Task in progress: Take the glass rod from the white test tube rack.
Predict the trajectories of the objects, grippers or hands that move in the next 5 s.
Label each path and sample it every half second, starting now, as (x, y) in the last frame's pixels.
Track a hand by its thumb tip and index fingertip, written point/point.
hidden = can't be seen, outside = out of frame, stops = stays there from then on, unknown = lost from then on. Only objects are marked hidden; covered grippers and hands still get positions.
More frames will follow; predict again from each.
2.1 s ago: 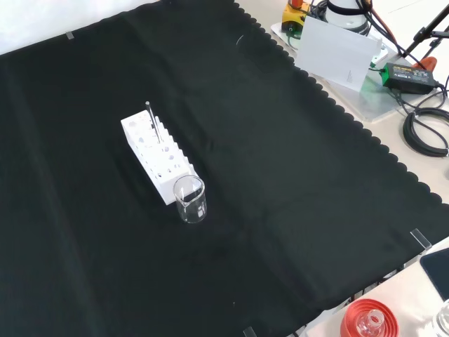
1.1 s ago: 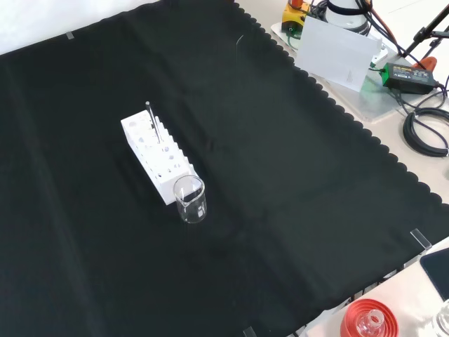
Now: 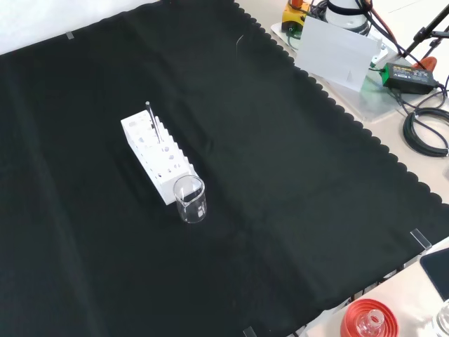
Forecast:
white and black robot hand: outside outside outside outside (199, 8)/(147, 6) (182, 34)/(133, 39) (171, 54)/(126, 63) (168, 71)/(126, 83) (170, 81)/(128, 95) (174, 93)/(133, 107) (175, 99)/(136, 113)

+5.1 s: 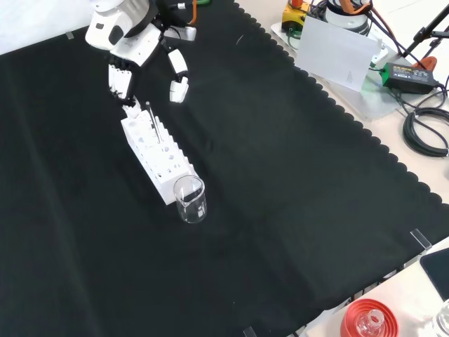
glass rod: (158, 138) (158, 138) (159, 139) (161, 140) (161, 137) (159, 133) (156, 121) (156, 113) (161, 106) (168, 98) (174, 94)
white and black robot hand: (175, 100)/(137, 114) (175, 105)/(142, 117) (174, 111)/(148, 121) (166, 115)/(153, 121) (162, 113)/(154, 117) (160, 110)/(155, 112) (156, 98)/(150, 101) (158, 88)/(152, 90) (166, 79)/(159, 81) (174, 69)/(168, 72) (182, 64)/(176, 66)

